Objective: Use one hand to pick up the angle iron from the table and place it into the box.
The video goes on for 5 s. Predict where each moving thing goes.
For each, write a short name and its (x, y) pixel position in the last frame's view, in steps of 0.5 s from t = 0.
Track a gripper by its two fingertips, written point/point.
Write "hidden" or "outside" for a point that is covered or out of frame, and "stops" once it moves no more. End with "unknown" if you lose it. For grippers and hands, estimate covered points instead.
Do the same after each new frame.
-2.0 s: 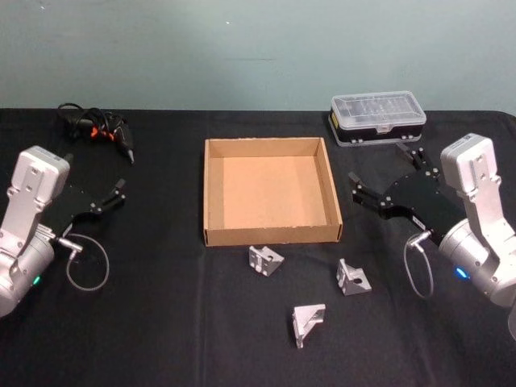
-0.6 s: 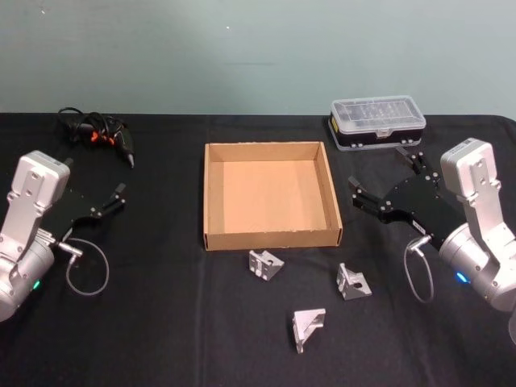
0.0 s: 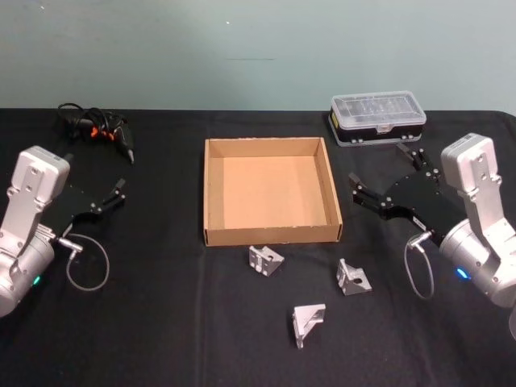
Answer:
silver angle bracket: (353, 280) (353, 280) (353, 280) (353, 280) (353, 280) (353, 280) (353, 280) (352, 279) (352, 278) (354, 261) (359, 232)
robot's right gripper: (353, 180)/(398, 152) (359, 182)/(404, 154) (366, 192)/(411, 164) (349, 252)/(390, 226) (341, 274)/(381, 252) (335, 280)/(376, 259) (327, 283)/(366, 263) (331, 280)/(359, 266) (342, 278)/(352, 273) (350, 276)/(354, 274) (360, 234)/(365, 232)

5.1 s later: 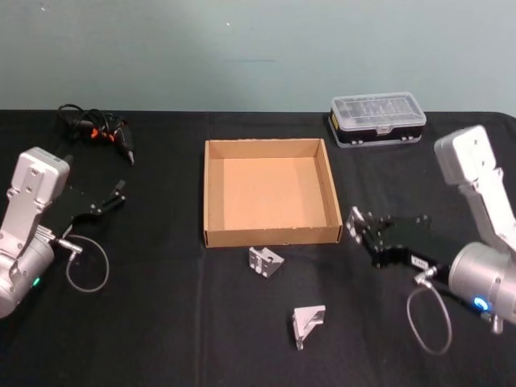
silver angle bracket: (360, 226) (333, 211) (306, 196) (293, 189) (303, 193) (303, 207) stops
robot's right gripper: (360, 226)/(365, 223) (319, 185)/(323, 182) (288, 181)/(292, 178) (291, 188)/(295, 186) (299, 192)/(302, 190) (297, 197)/(301, 193) (293, 189)/(314, 174) (310, 182)/(347, 150) (337, 219)/(361, 171) (354, 290)/(358, 232) (347, 331)/(344, 273)

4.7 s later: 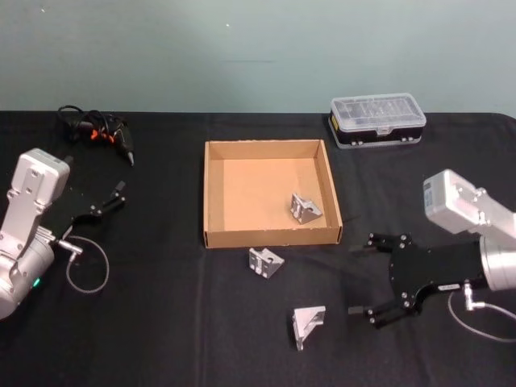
silver angle bracket: (307, 325) (307, 325) (307, 325) (307, 325) (307, 325) (307, 325) (304, 327) (301, 320) (294, 267) (279, 198) (257, 182)
robot's right gripper: (354, 311)/(355, 253) (340, 339)/(336, 281) (331, 349)/(325, 292) (322, 343)/(317, 288) (319, 334)/(315, 280) (317, 324)/(314, 288) (315, 318)/(314, 307) (315, 317)/(314, 310) (309, 270)/(310, 262) (300, 197)/(303, 191) (271, 175)/(275, 171)

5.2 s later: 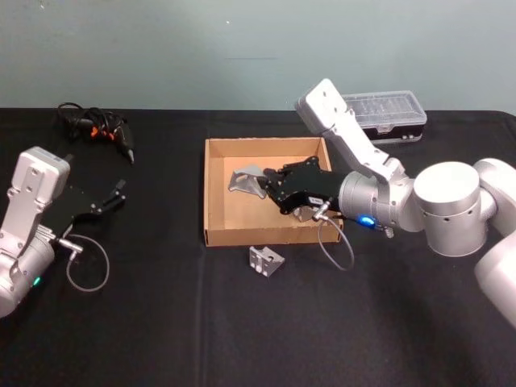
silver angle bracket: (248, 181) (249, 192) (251, 203) (253, 208) stops
robot's right gripper: (263, 182)/(267, 177) (261, 193)/(265, 189) (263, 200)/(267, 195) (255, 193)/(272, 174) (266, 190)/(299, 155) (286, 194)/(323, 157) (271, 242)/(307, 203) (260, 269)/(292, 229) (255, 275)/(286, 237) (249, 277)/(280, 240) (248, 276)/(272, 247)

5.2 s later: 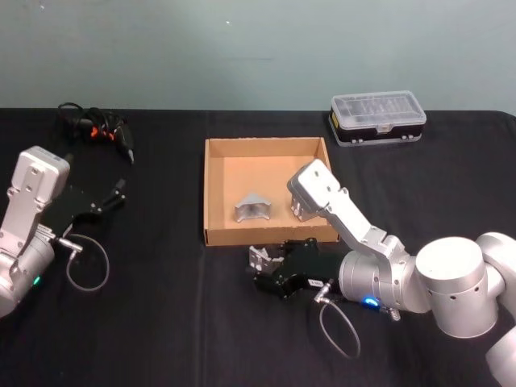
silver angle bracket: (265, 262) (268, 255) (270, 249) (283, 202) (281, 185) (276, 179) (270, 173) (270, 176) (273, 182) (275, 186) (275, 186)
robot's right gripper: (251, 275)/(269, 253) (261, 269)/(264, 264) (266, 259)/(269, 255) (284, 201)/(288, 197) (277, 161)/(281, 157) (260, 157)/(264, 154) (260, 171)/(264, 168) (262, 176)/(267, 172) (265, 169)/(287, 152) (273, 157)/(311, 125) (315, 154)/(358, 118)

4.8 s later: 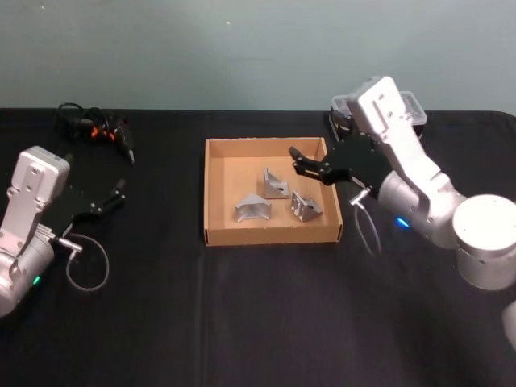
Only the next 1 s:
robot's right gripper: (295, 154)/(336, 119) (338, 160)/(383, 125) (339, 161)/(385, 125)

